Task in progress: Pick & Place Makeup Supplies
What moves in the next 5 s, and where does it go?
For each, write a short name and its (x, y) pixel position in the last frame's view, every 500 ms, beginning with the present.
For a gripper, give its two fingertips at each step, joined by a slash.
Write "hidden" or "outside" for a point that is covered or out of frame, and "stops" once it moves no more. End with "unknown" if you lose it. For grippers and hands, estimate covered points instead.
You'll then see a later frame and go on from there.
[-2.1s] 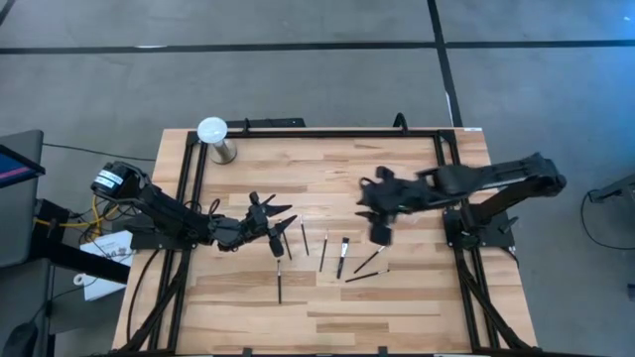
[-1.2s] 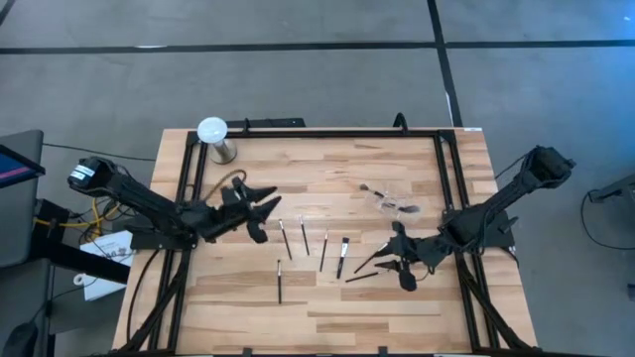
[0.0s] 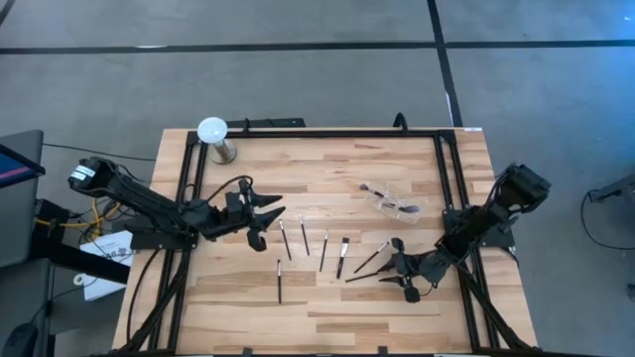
thin black makeup brush: (367, 276) (366, 275) (366, 275) (365, 274) (362, 272) (359, 269) (357, 268) (356, 268) (354, 267) (349, 256) (341, 230)
robot's left gripper: (283, 197)/(285, 207) (285, 211)/(285, 222) (293, 218)/(293, 229) (328, 238)/(328, 248) (349, 255)/(350, 265) (347, 267)/(348, 275) (345, 265)/(345, 274) (344, 269)/(344, 272) (344, 270)/(344, 271) (350, 259)/(350, 259) (333, 230)/(333, 231)
robot's right gripper: (378, 280)/(377, 273) (377, 275)/(376, 267) (375, 272)/(375, 271) (374, 277)/(374, 276) (368, 278)/(368, 277) (361, 271)/(361, 271) (356, 271)/(356, 270) (355, 267)/(355, 266) (354, 269)/(354, 264) (364, 264)/(362, 252) (366, 251)/(365, 239)

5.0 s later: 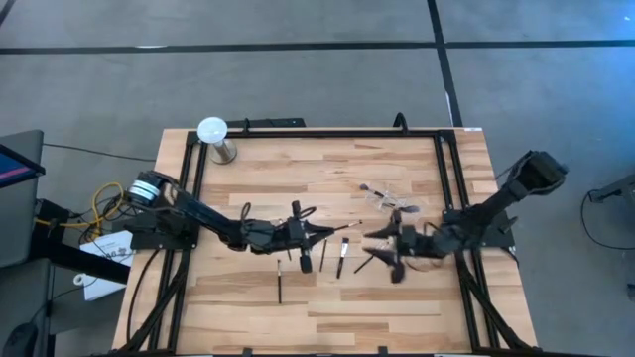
thin black makeup brush: (340, 228) (340, 233) (341, 234) (359, 221) (379, 205) (389, 206) (400, 202) (410, 202) (417, 202) stops
robot's left gripper: (334, 231)/(334, 232) (336, 235)/(336, 236) (337, 236)/(337, 237) (336, 234)/(337, 238) (330, 216)/(334, 224) stops
robot's right gripper: (363, 248)/(363, 236) (352, 236)/(353, 227) (354, 235)/(353, 227) (351, 232)/(351, 231) (379, 208)/(379, 208) (401, 205)/(401, 205) (407, 199)/(407, 199) (425, 187)/(425, 187) (421, 194)/(421, 194) stops

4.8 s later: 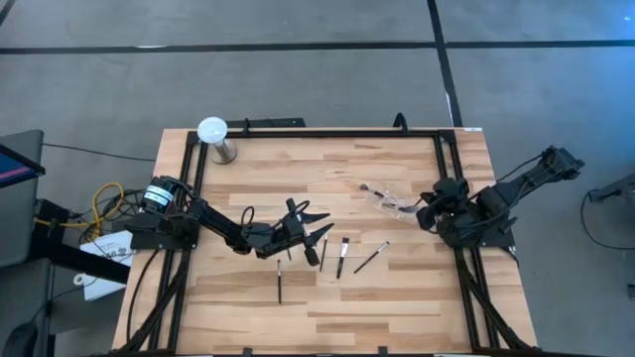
robot's left gripper: (330, 215)/(334, 224) (330, 215)/(334, 224) (330, 215)/(334, 224) (330, 215)/(334, 224) (330, 215)/(334, 224) (330, 215)/(334, 224) (329, 201)/(333, 208) (310, 173)/(314, 181) (309, 209)/(311, 217) stops
robot's right gripper: (421, 194)/(421, 194) (417, 199)/(421, 197) (411, 203)/(417, 198) (410, 207)/(414, 203) (409, 203)/(413, 200) (400, 208)/(403, 205) (380, 242)/(381, 236) (362, 256)/(363, 247) (377, 255)/(377, 242) (377, 262)/(376, 252) (377, 255)/(377, 246)

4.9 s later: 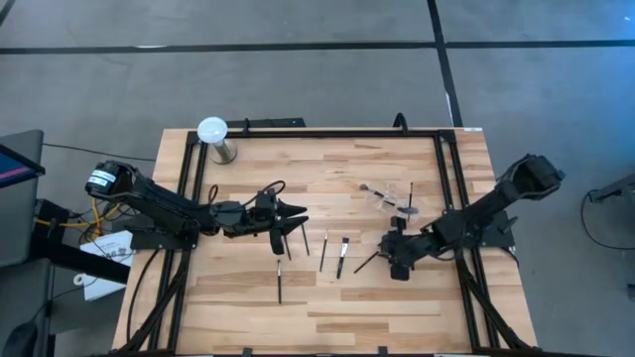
black brush with silver ferrule: (371, 258) (367, 256) (363, 254) (360, 252) (360, 251) (357, 254) (354, 256) stops
wide flat makeup brush: (342, 258) (339, 256) (335, 254) (332, 253) (332, 253) (331, 253) (330, 253) hidden hidden hidden hidden
robot's left gripper: (307, 210)/(308, 217) (307, 210)/(308, 218) (307, 210)/(308, 218) (307, 210)/(308, 218) (310, 230)/(309, 238) (344, 242)/(343, 250) (349, 248)/(349, 255) (345, 254)/(344, 261) (347, 251)/(346, 258) stops
robot's right gripper: (378, 255)/(378, 246) (372, 256)/(372, 255) (368, 259)/(369, 253) (368, 255)/(371, 248) (369, 251)/(369, 250) (363, 255)/(363, 255) (357, 257)/(357, 256) stops

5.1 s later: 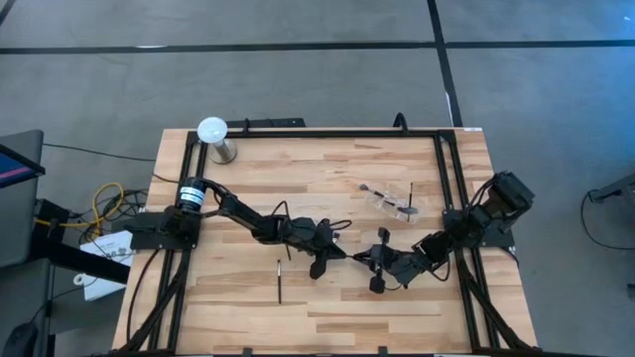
black brush with silver ferrule: (349, 255) (350, 257) (360, 243) (362, 242) (364, 244) (365, 247) (366, 240) (384, 214) hidden hidden hidden
robot's left gripper: (345, 256)/(345, 257) (346, 258)/(346, 259) (350, 241)/(350, 242) (352, 241)/(352, 242) (351, 245)/(351, 246) (351, 245)/(351, 246) (352, 236)/(352, 240) (349, 205)/(352, 215) (351, 214)/(353, 226) (351, 215)/(353, 226) (341, 234)/(343, 244)
robot's right gripper: (353, 257)/(353, 255) (355, 255)/(355, 249) (371, 246)/(372, 236) (355, 254)/(355, 240) (358, 252)/(358, 241) (359, 253)/(359, 247) (359, 244)/(359, 243) (378, 207)/(378, 206) (393, 190)/(394, 190) (400, 189)/(401, 189) (393, 197)/(396, 193)

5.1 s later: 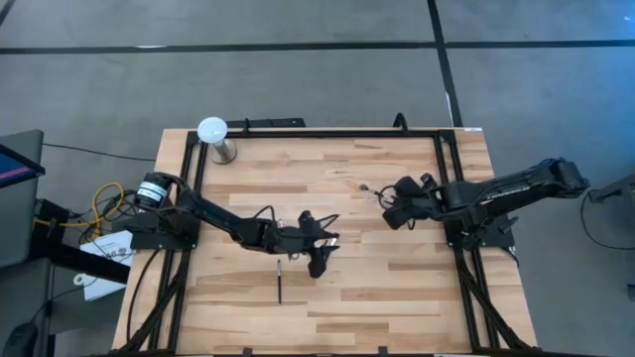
wide flat makeup brush: (328, 252) (328, 252) (328, 251) (329, 249) (328, 249) (326, 249) (324, 248) (323, 249) (323, 250) (333, 245) (349, 238)
slim pointed makeup brush: (322, 251) (323, 251) (324, 251) (326, 249) (326, 249) (324, 249) (322, 248) (321, 249) (321, 250) (330, 247) (343, 243)
robot's left gripper: (337, 237)/(339, 246) (326, 243)/(331, 252) (326, 245)/(330, 253) (325, 246)/(330, 254) (326, 245)/(330, 254) (326, 247)/(330, 256) (323, 246)/(327, 254) (324, 243)/(328, 251) (325, 247)/(327, 250) (327, 245)/(328, 247) (350, 237)/(350, 240)
robot's right gripper: (391, 197)/(395, 193) (376, 200)/(379, 195) (358, 230)/(360, 225) (344, 232)/(345, 227) (337, 239)/(337, 233) (336, 246)/(336, 234) (337, 247)/(337, 241) (337, 247)/(337, 246) (339, 246)/(339, 246) (344, 245)/(344, 237) (397, 254)/(395, 240)

